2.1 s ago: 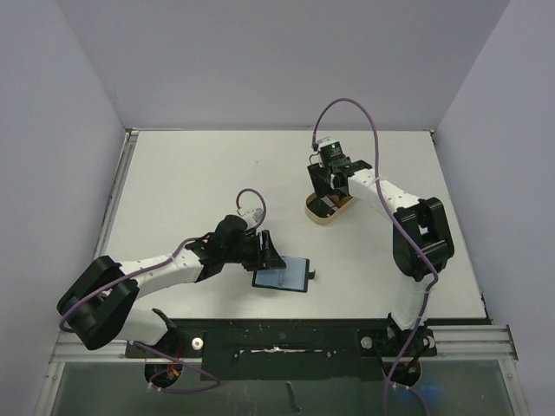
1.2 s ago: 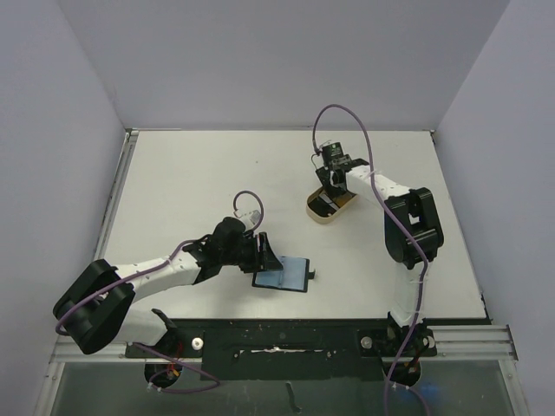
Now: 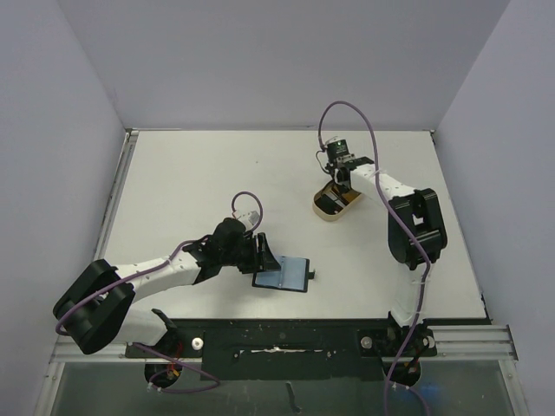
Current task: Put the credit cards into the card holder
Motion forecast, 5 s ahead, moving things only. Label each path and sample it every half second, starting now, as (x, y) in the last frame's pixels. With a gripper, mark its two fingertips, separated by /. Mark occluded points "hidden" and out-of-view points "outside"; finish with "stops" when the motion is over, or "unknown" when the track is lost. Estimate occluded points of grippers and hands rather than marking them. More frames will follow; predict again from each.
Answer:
gold credit card: (343, 192) (343, 188) (333, 198) (306, 229) (289, 253) (289, 267) (287, 268) stops
robot's left gripper: (271, 269)/(280, 268) (266, 271)/(276, 269) (253, 272)/(263, 270) (250, 272)/(257, 271) (251, 279)/(254, 278) (256, 280)/(256, 280) (258, 280)/(258, 280) stops
robot's right gripper: (349, 186)/(352, 184) (347, 181)/(347, 181) (330, 196)/(330, 196) (310, 230)/(310, 230) (289, 253)/(289, 253) (293, 268)/(293, 268) stops

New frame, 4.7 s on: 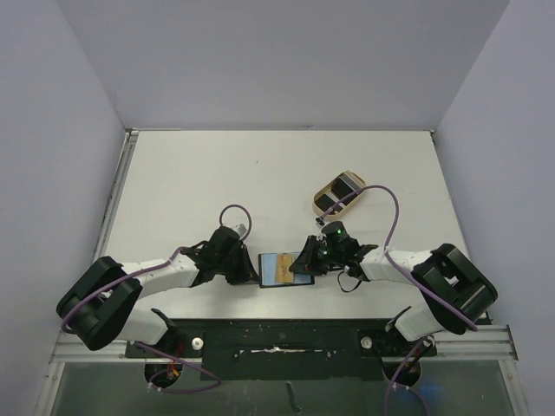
robot's left gripper: (260, 281)/(260, 281) (261, 280)/(261, 280) (261, 279)/(261, 279) (262, 278)/(262, 278) (264, 276)/(264, 276) (264, 276)/(264, 276) (264, 276)/(264, 276) (263, 276)/(263, 276) (252, 274)/(257, 272) (253, 259)/(263, 257) (250, 256)/(260, 255)
robot's right gripper: (290, 270)/(291, 270) (288, 266)/(288, 266) (288, 266)/(288, 266) (288, 266)/(292, 267) (286, 263)/(294, 265) (287, 260)/(299, 262) (275, 261)/(285, 262) (277, 263)/(288, 264) (297, 218)/(312, 217) (333, 182)/(349, 179) (342, 190)/(358, 184)

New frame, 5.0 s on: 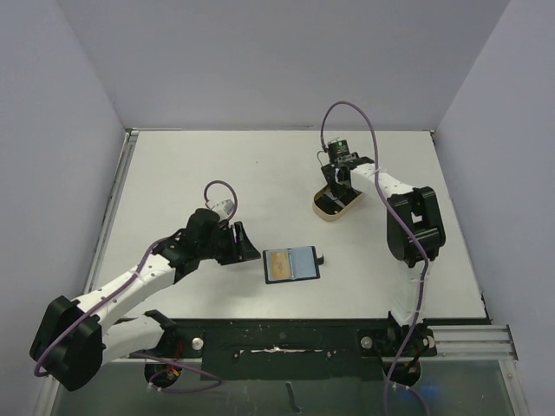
black credit card: (343, 190) (346, 191) (348, 192) (349, 191) (349, 188) (344, 187) (320, 201) (301, 221) (288, 235) (283, 240) (282, 241)
robot's left gripper: (250, 257)/(259, 255) (250, 261)/(259, 259) (252, 261)/(261, 259) (253, 259)/(263, 257) (254, 259)/(264, 257) (255, 258)/(264, 255) (261, 244)/(268, 240) (271, 231)/(274, 227) (272, 231)/(274, 228) (273, 231)/(274, 230) (273, 233)/(273, 232)
robot's right gripper: (342, 190)/(358, 184) (348, 189)/(360, 184) (352, 187)/(359, 184) (354, 186)/(357, 185) (353, 182)/(354, 182) (352, 181)/(352, 181) (331, 200)/(331, 200) (306, 231)/(306, 231) (295, 238)/(295, 238) (290, 244)/(290, 244) (290, 244)/(290, 244)

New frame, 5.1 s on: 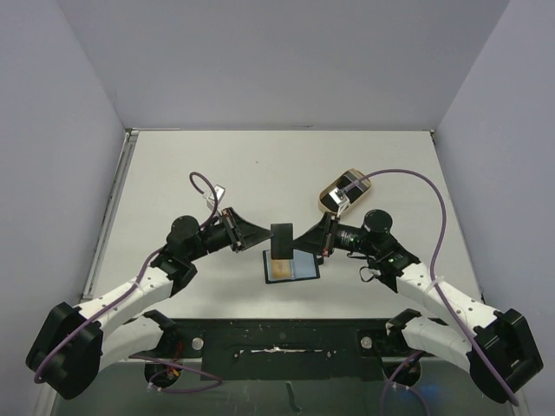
black credit card: (282, 241) (280, 245) (277, 254) (276, 262) stops
robot's left gripper: (273, 233)/(273, 233) (273, 236)/(273, 236) (270, 245)/(270, 245) (271, 255)/(271, 255) (271, 256)/(271, 256) (271, 257)/(271, 257) (274, 255)/(274, 255) (272, 259)/(272, 259) (272, 258)/(272, 258) stops
robot's right gripper: (289, 244)/(289, 244) (289, 248)/(292, 248) (312, 245)/(323, 247) (318, 257)/(331, 258) (318, 261)/(320, 261) (315, 268)/(315, 268) stops

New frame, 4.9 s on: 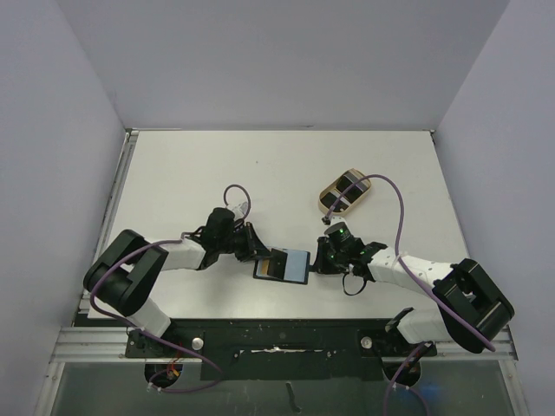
robot's left gripper: (272, 255)/(272, 255) (273, 255)/(273, 255) (274, 255)/(274, 255) (271, 257)/(271, 257) (270, 256)/(270, 256) (271, 256)/(271, 256) (274, 254)/(274, 254) (276, 255)/(276, 255) (280, 258)/(280, 258) (275, 259)/(281, 257) (277, 264)/(283, 262)

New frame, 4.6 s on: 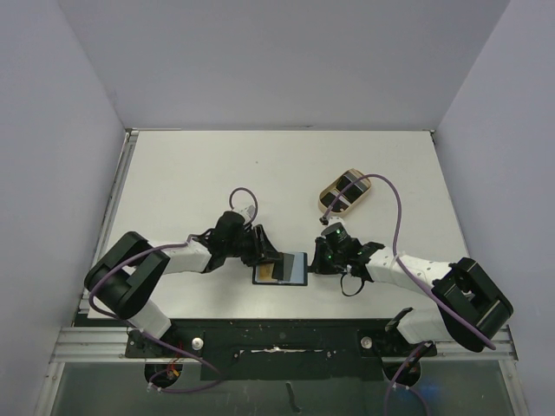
black card holder with blue sleeves: (280, 269) (279, 269) (278, 270) (277, 270) (277, 270) (278, 270) (280, 271) (289, 271) stops
robot's left gripper: (275, 260)/(281, 258) (279, 267)/(286, 265) (283, 269)/(289, 266) (266, 260)/(277, 257) (248, 259)/(261, 255) (252, 264)/(264, 259) (258, 264)/(269, 258) (274, 262)/(284, 258) (286, 261)/(291, 259) (290, 260)/(293, 259) (290, 264)/(292, 264)

